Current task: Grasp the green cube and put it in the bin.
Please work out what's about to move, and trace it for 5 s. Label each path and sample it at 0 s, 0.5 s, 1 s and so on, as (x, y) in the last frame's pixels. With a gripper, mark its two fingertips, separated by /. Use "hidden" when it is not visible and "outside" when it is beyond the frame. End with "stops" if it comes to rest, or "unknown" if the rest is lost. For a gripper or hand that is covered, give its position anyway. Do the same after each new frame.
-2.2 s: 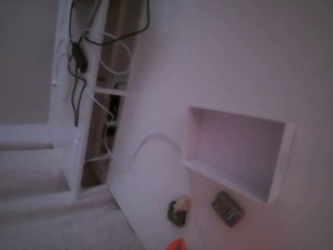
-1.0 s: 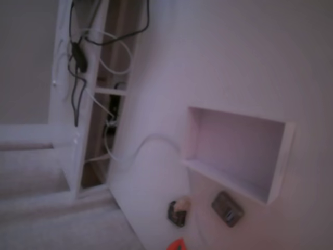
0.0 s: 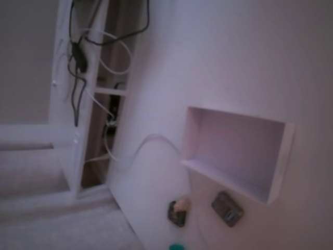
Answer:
green cube: (177, 249) (177, 249) (177, 249) (177, 249) (177, 249) (179, 249) (181, 249) (181, 249) (169, 245) (138, 220) (163, 178)
orange gripper: outside outside outside outside outside outside (178, 249)/(189, 248) (177, 249)/(188, 248) (164, 245)/(176, 242) (131, 221)/(148, 215) (151, 174)/(176, 177)

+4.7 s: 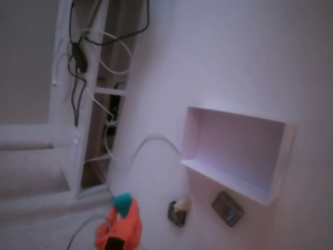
green cube: (123, 204) (190, 161) (224, 149) (225, 138) (225, 134) stops
orange gripper: (115, 206)/(134, 200) (175, 153)/(204, 162) (191, 149)/(232, 167) (120, 192)/(158, 188) (104, 246)/(138, 233) (150, 242)/(177, 238) (169, 242)/(180, 240) (180, 242)/(183, 241) stops

